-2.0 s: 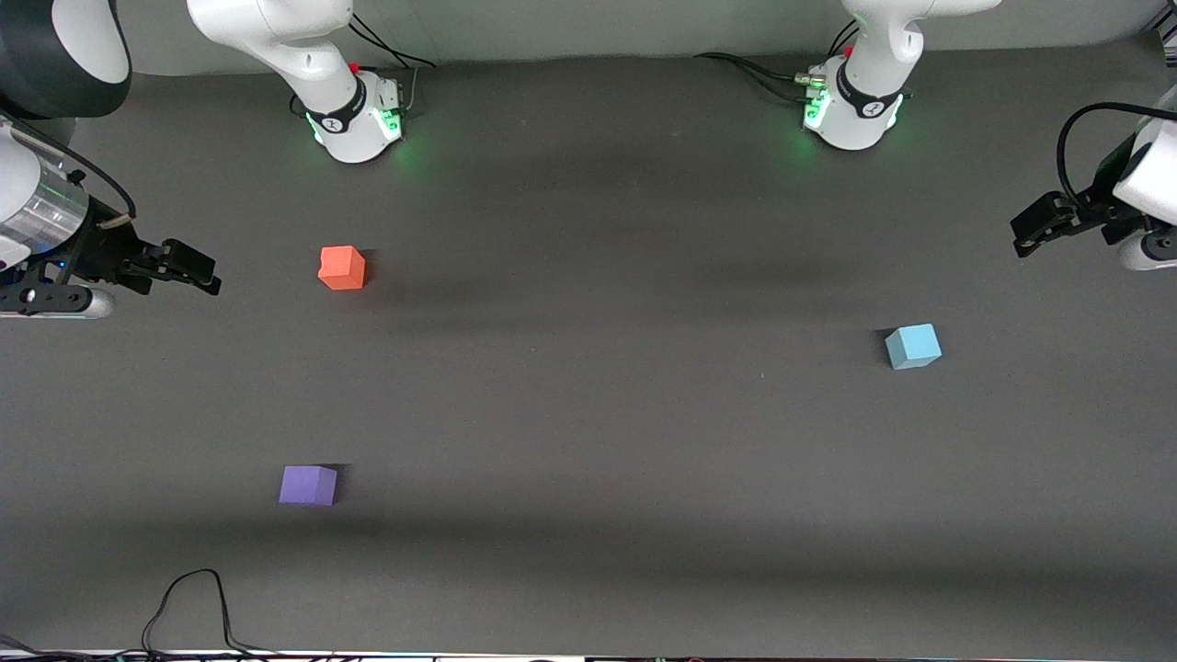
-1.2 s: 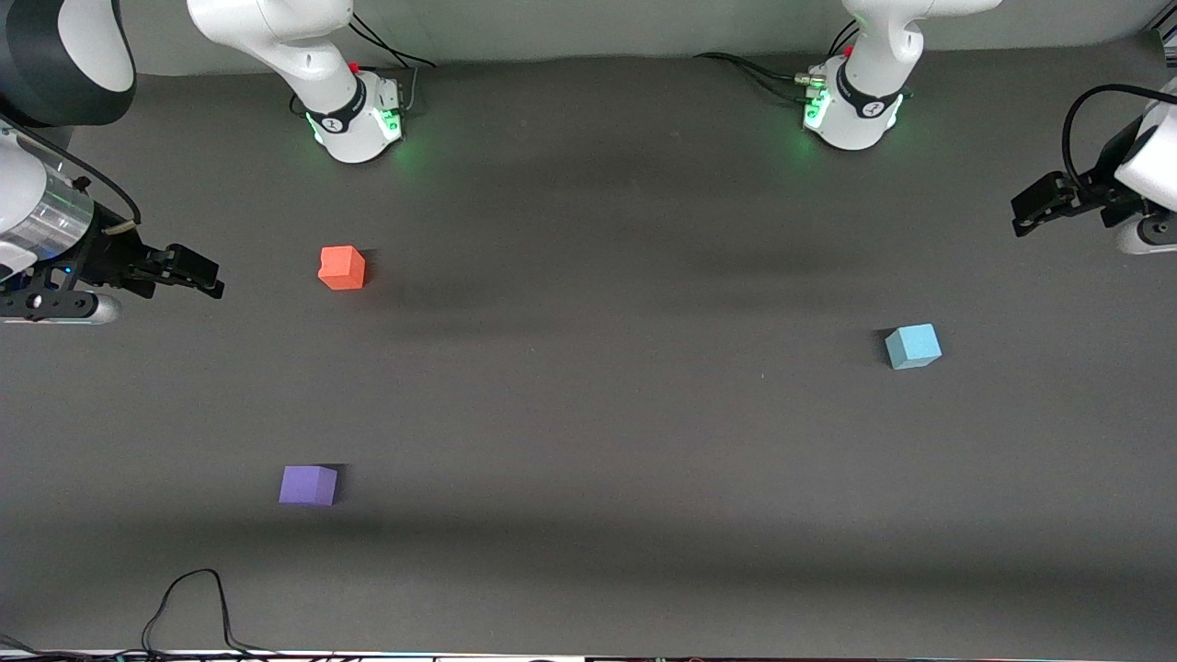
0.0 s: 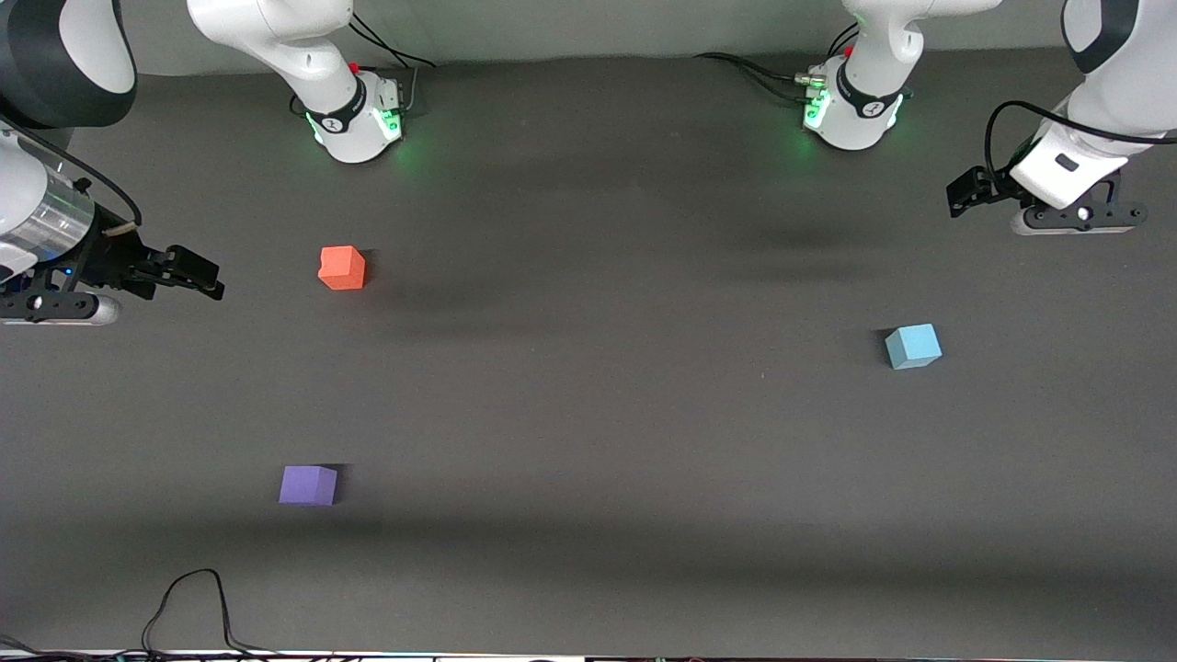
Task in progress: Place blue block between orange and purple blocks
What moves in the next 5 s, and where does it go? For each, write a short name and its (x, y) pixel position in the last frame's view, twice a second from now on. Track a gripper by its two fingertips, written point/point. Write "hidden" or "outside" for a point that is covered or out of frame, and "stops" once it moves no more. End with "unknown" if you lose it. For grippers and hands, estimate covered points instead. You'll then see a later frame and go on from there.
light blue block: (912, 346) (912, 346) (912, 346) (912, 346) (912, 346) (917, 345) (979, 288) (989, 249) hidden hidden hidden
robot's left gripper: (956, 212)/(1022, 209) (924, 276)/(981, 274) (902, 328)/(953, 326) (896, 352)/(945, 350) (895, 355)/(943, 353) (905, 357)/(934, 356) (964, 301)/(999, 299) (997, 257)/(1037, 254) (709, 286)/(746, 277) (544, 325)/(574, 315) (526, 340)/(552, 330)

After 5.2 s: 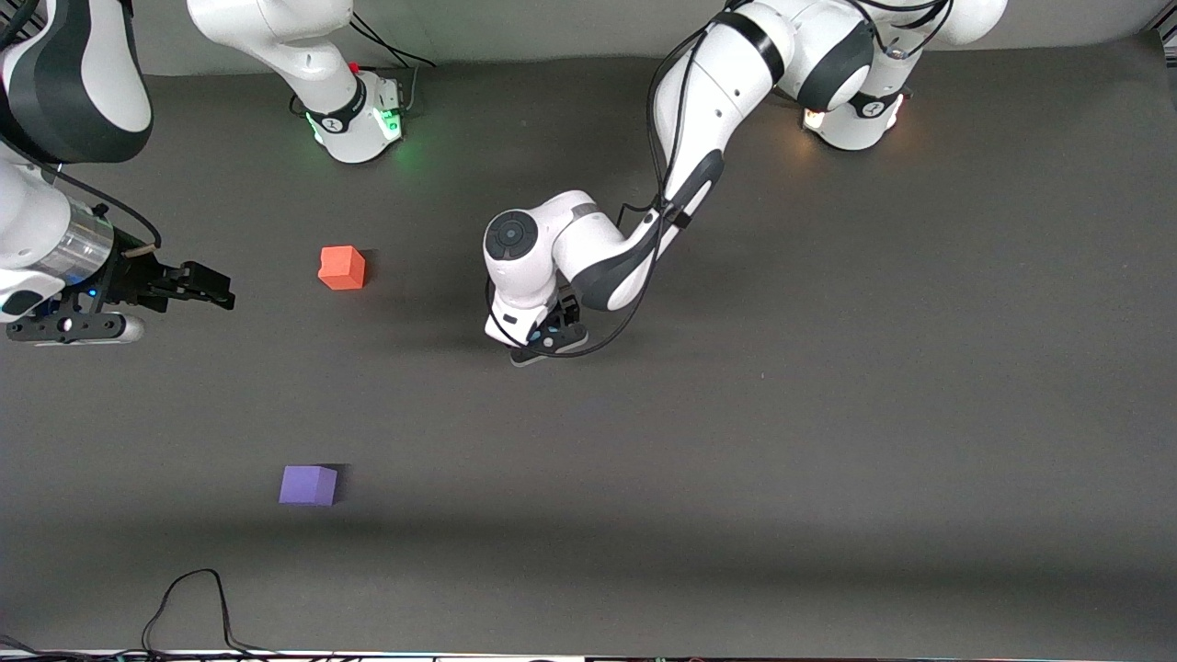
robot's left gripper: (526, 345)/(560, 332) (573, 359)/(625, 334) (818, 323)/(884, 300) (961, 280)/(1035, 266) (1013, 244)/(1092, 239) (1007, 237)/(1089, 233) (1017, 230)/(1100, 225) (1031, 228)/(1115, 222) (1049, 229)/(1134, 220) (1057, 228)/(1142, 218) (1071, 220)/(1155, 208)
robot's right gripper: (169, 306)/(230, 304) (177, 307)/(238, 301) (353, 309)/(412, 286) (485, 345)/(533, 323) (528, 338)/(572, 320) (516, 345)/(559, 329) (509, 344)/(554, 327) (513, 343)/(549, 330) (482, 349)/(510, 341) (338, 360)/(367, 358) (296, 367)/(323, 365)

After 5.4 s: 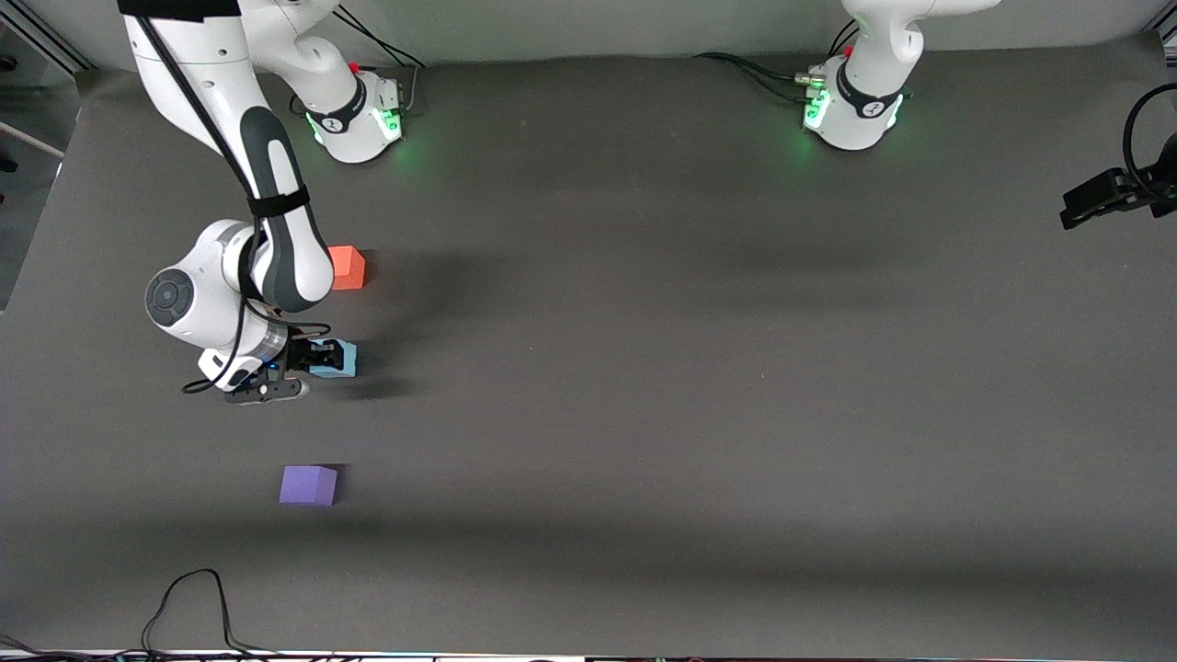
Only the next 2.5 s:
robot's right gripper: (315, 367)/(339, 364) (306, 369)/(346, 364) (297, 374)/(343, 367) (255, 353)/(308, 341) (222, 308)/(283, 294) (184, 280)/(249, 268)

